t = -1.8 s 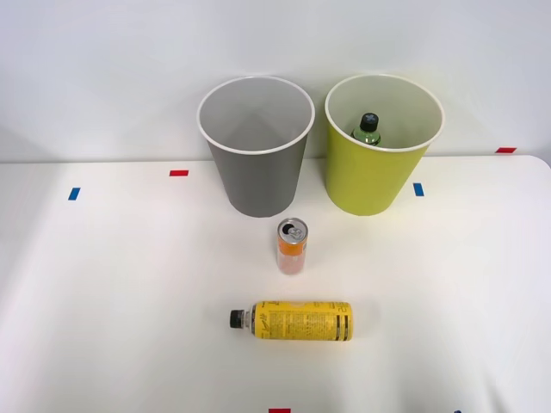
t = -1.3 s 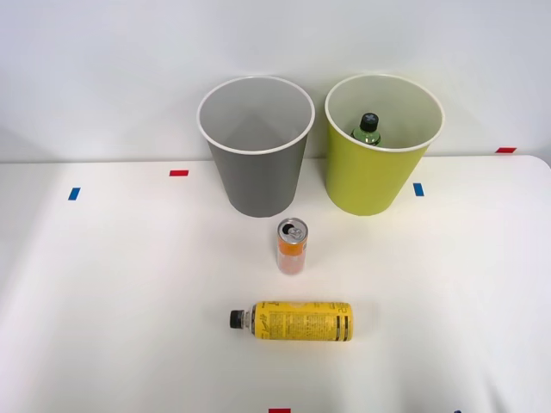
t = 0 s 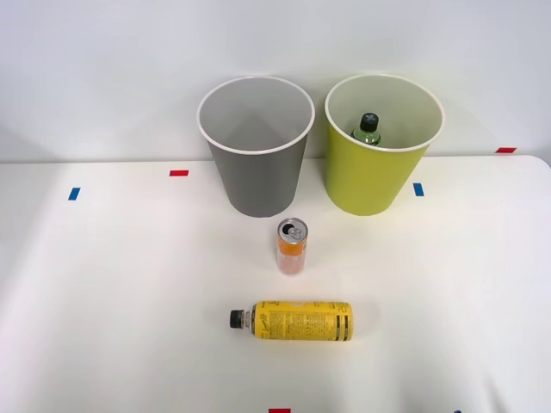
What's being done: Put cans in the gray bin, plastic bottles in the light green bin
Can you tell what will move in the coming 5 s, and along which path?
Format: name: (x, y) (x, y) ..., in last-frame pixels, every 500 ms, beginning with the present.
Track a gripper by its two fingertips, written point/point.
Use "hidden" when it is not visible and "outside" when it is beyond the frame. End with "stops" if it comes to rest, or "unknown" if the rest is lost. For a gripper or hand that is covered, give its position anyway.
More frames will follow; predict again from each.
robot's right gripper: outside outside outside (409, 387)/(479, 367) (373, 365)/(428, 323) (345, 360)/(384, 305) (338, 352)/(358, 290) (335, 356)/(343, 292) (318, 362)/(321, 294) (302, 361)/(300, 294) (294, 361)/(287, 294)

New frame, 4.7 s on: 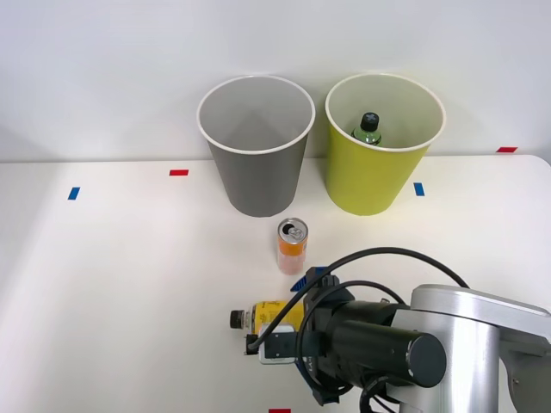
yellow-labelled plastic bottle: (294, 321) (294, 321) (294, 321) (294, 321) hidden hidden (288, 308) (267, 289) (255, 240) (252, 171) (256, 104)
robot's right gripper: (299, 360)/(296, 294) (294, 359)/(287, 293) (280, 361)/(271, 297) (280, 344)/(271, 285) (275, 337)/(268, 280) (272, 321)/(269, 297) (263, 306)/(263, 305) (234, 283)/(234, 282) (221, 235)/(221, 234) (217, 156)/(218, 155) (235, 63)/(236, 63)

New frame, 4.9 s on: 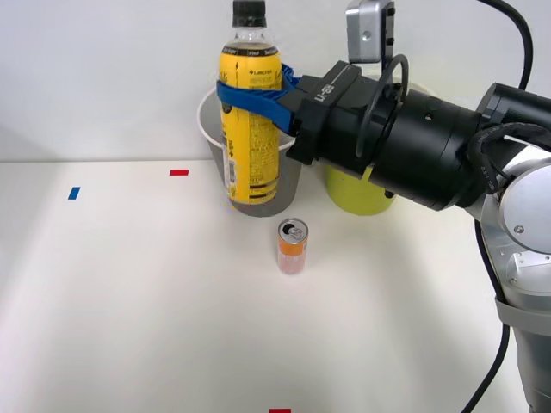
yellow-labelled plastic bottle: (250, 108) (301, 77) (352, 45) (395, 21) (393, 22) (379, 43) (376, 77) (374, 111) (372, 140) stops
green-labelled plastic bottle: hidden hidden hidden (363, 155) (363, 155) (363, 155) (370, 155) (378, 155) (385, 155) stops
robot's right gripper: (228, 76)/(229, 75) outside outside outside outside outside outside (377, 6)/outside (413, 99)/(474, 82) (446, 208)/(507, 200) (463, 257)/(527, 258)

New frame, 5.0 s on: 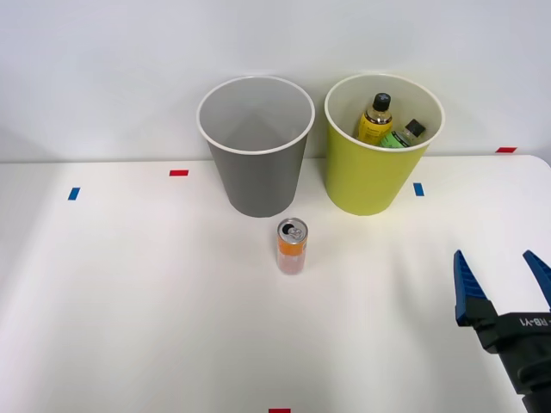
robot's right gripper: (463, 257)/(527, 258) (467, 278)/(536, 277) (460, 280)/(528, 283) (448, 284)/(514, 288) (423, 340)/(499, 333) (400, 367)/(474, 355) (401, 390)/(473, 378) (402, 383)/(475, 372) stops

